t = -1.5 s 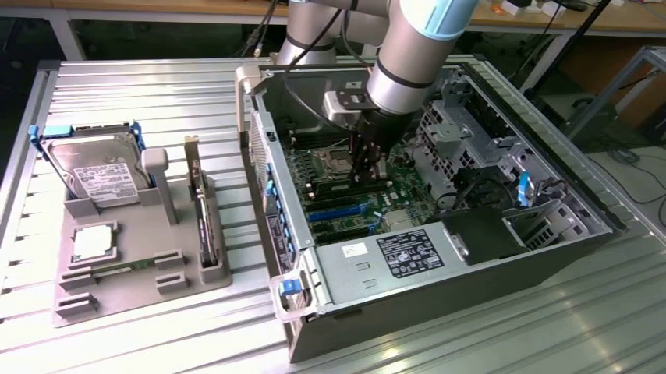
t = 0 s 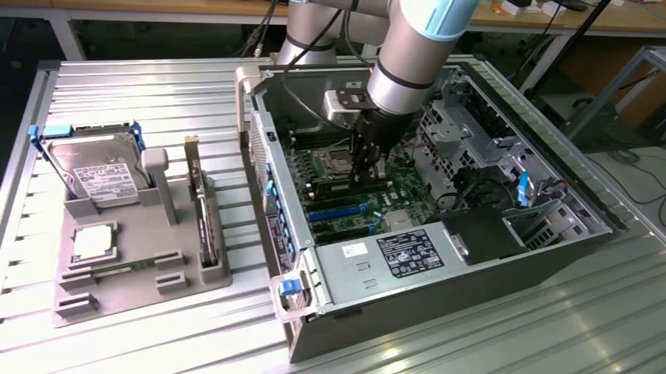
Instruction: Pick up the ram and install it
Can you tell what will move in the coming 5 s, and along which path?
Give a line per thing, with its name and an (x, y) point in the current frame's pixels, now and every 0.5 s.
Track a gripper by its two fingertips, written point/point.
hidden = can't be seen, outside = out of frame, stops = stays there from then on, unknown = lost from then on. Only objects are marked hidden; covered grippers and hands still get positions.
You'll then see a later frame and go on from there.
gripper: (353, 182)/(353, 184) (353, 182)/(354, 184) (354, 182)/(354, 184) (354, 182)/(354, 184) (354, 183)/(354, 184) (353, 184)/(354, 186) (353, 184)/(354, 186) (354, 174)/(358, 183) (361, 162)/(361, 162) stops

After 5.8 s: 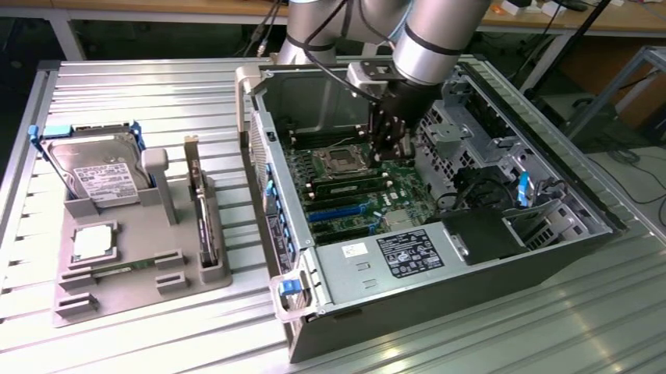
gripper: (372, 164)/(372, 164) (381, 166)/(381, 166) (385, 171)/(386, 171) (386, 173)/(386, 174) (386, 175)/(386, 176) (384, 176)/(384, 176) (383, 180)/(383, 180) (383, 176)/(383, 177) (369, 178)/(369, 178) (352, 180)/(352, 181) (338, 183)/(338, 184)

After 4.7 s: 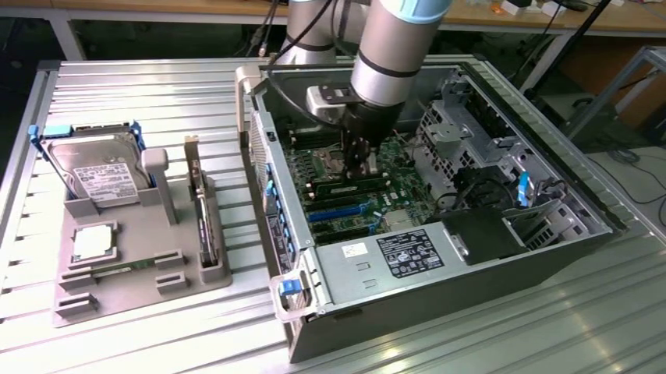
gripper: (347, 181)/(348, 182) (332, 184)/(333, 185) (325, 184)/(325, 185) (324, 185)/(324, 185) (323, 189)/(323, 189) (324, 184)/(325, 185) (332, 181)/(332, 182) (351, 179)/(351, 179) (369, 176)/(369, 176) (380, 166)/(380, 166) (384, 158)/(384, 158)

